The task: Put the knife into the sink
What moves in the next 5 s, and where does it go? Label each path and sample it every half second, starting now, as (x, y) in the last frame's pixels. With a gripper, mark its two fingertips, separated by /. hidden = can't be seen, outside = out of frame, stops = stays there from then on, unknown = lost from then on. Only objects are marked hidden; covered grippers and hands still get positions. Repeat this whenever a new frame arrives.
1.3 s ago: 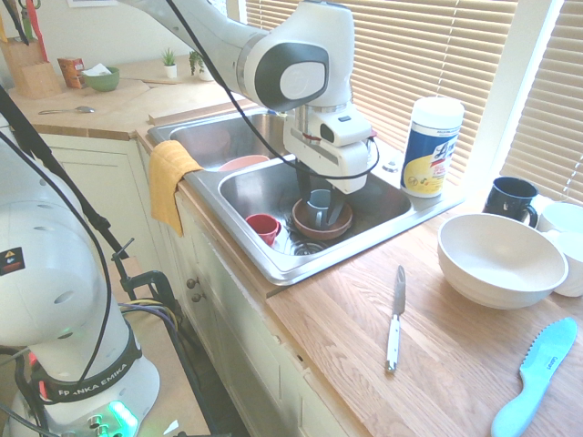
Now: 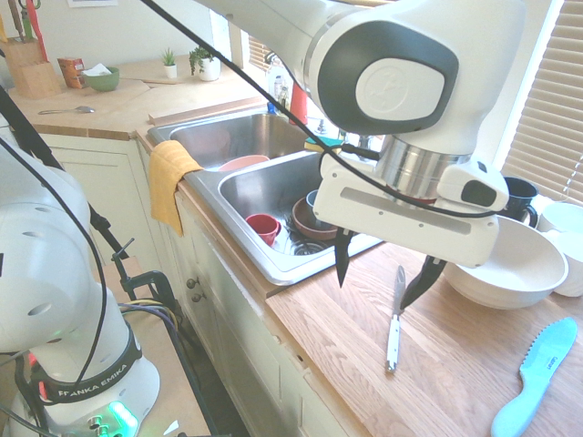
white-handled table knife: (396, 319) (396, 319) (396, 319) (396, 319) (396, 319) (401, 319) (399, 285) (378, 228) (341, 206) hidden hidden
gripper: (404, 304)/(347, 283) (418, 335)/(362, 315) (420, 349)/(367, 329) (418, 346)/(366, 326) (410, 346)/(376, 331) (403, 346)/(388, 340) (391, 329)/(388, 327) (372, 238)/(369, 237) (317, 207)/(316, 206) (309, 228)/(308, 227) (308, 253)/(306, 252)

